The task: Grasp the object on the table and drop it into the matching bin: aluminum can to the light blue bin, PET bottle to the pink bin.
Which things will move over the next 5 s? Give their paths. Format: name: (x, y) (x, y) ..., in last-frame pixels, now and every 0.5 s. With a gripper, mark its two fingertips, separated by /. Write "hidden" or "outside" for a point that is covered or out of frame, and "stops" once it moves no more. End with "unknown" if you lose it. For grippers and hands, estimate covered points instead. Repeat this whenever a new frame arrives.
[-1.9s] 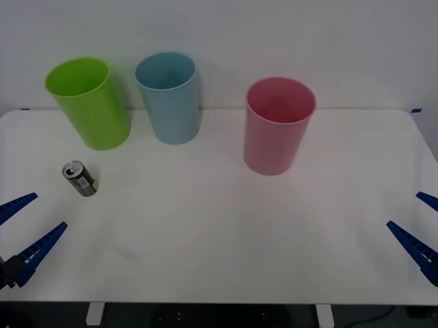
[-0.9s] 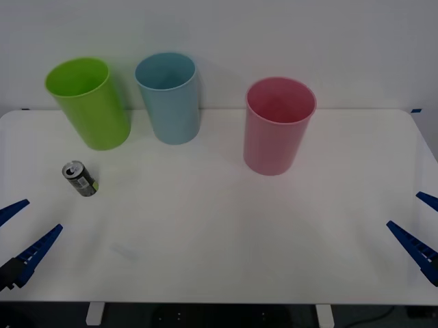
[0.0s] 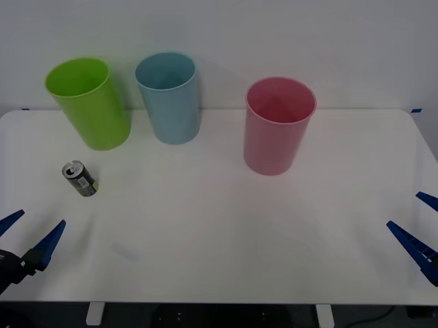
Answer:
black aluminum can: (80, 178) (80, 178) (80, 178) (80, 178) (80, 178) (80, 178) (80, 178) (81, 178) (82, 178) (81, 177) (78, 168)
robot's left gripper: (62, 223)/(24, 213) (67, 217)/(30, 211) (77, 210)/(41, 203) (87, 200)/(52, 194) (96, 188)/(62, 184) (104, 181)/(70, 178) (105, 176)/(71, 174) (98, 176)/(80, 175) (91, 175)/(89, 175) (89, 174)/(87, 174) (88, 165)/(85, 165)

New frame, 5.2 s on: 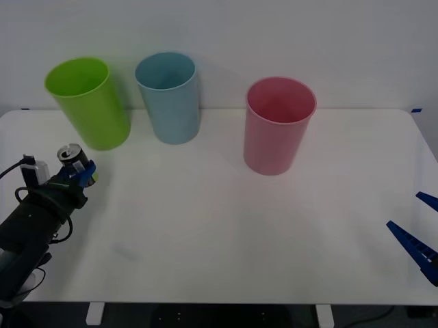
black aluminum can: (77, 165) (75, 152) (71, 131) (83, 108) (102, 84) (123, 62) (142, 43) (155, 33) (157, 29) (159, 43) hidden
robot's left gripper: (88, 161)/(85, 160) (86, 147)/(84, 146) (83, 124)/(81, 124) (94, 104)/(91, 104) (111, 73)/(108, 73) (132, 52)/(130, 52) (151, 38)/(148, 38) (162, 29)/(159, 29) (162, 25)/(159, 24) (167, 26)/(153, 24) (181, 27)/(140, 22)

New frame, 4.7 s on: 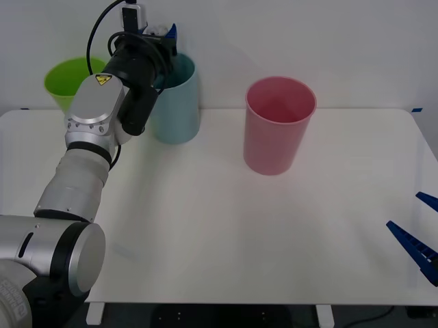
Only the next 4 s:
robot's left gripper: (172, 26)/(148, 23) (181, 27)/(140, 23) (183, 28)/(144, 24) (181, 33)/(143, 31) (156, 45)/(117, 44) (118, 71)/(78, 64) (76, 108)/(38, 95) (29, 152)/outside outside

